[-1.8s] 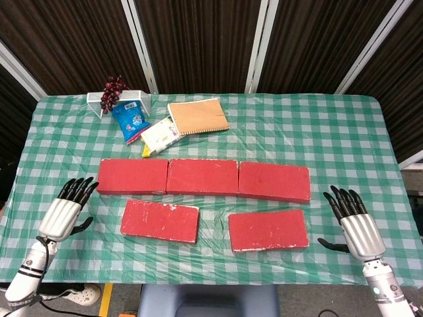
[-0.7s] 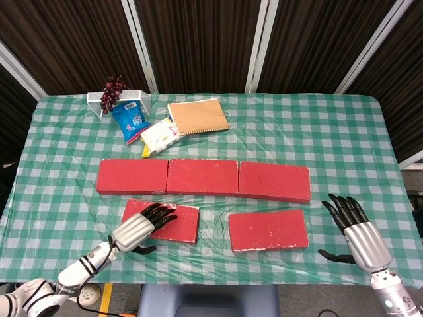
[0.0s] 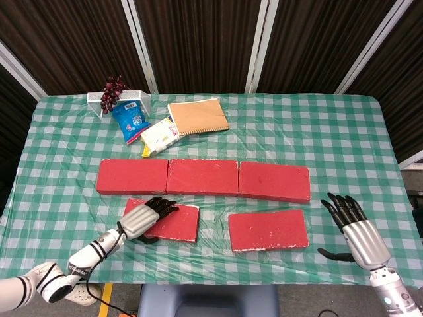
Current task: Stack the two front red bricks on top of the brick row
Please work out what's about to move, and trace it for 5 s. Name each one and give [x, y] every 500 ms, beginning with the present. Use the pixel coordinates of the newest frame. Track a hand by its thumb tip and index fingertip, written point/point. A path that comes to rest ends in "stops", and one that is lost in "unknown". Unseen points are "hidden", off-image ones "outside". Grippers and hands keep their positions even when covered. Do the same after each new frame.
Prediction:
red brick: [161, 220] [159, 219] [158, 209] [160, 186] [169, 171] [173, 171] [171, 172] stops
left hand: [158, 239]/[179, 209] [157, 237]/[176, 205] [158, 229]/[176, 195] [162, 205]/[178, 170] [171, 189]/[186, 153] [174, 188]/[189, 153] [173, 188]/[188, 154] stops
right hand: [318, 249]/[321, 200] [317, 248]/[321, 199] [319, 249]/[322, 199] [321, 247]/[326, 197] [323, 243]/[329, 194] stops

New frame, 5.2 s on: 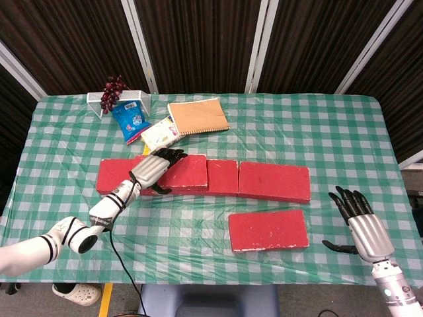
red brick: [268, 230] [268, 230] [268, 230] [268, 230] [268, 226] [270, 209] [261, 163] [256, 167] [252, 172] [250, 173] [249, 175]
left hand: [172, 190]/[188, 155] [128, 201]/[139, 164] [100, 223]/[104, 185] [98, 223]/[102, 185] stops
right hand: [323, 241]/[329, 193] [299, 254]/[294, 207] [275, 254]/[264, 210] [265, 251]/[255, 210] [263, 246]/[253, 206] [264, 230]/[256, 187] [254, 183]/[247, 139] [249, 184]/[243, 145] [245, 188]/[239, 150] [243, 190]/[237, 151] [242, 192]/[236, 152]

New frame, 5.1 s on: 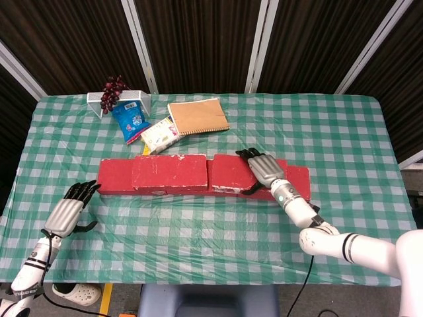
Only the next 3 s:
right hand: [242, 192]/[236, 152] [241, 193]/[235, 153] [241, 192]/[235, 153] [243, 193]/[237, 153] [254, 193]/[249, 152] [284, 201]/[284, 163] [283, 206]/[283, 170]

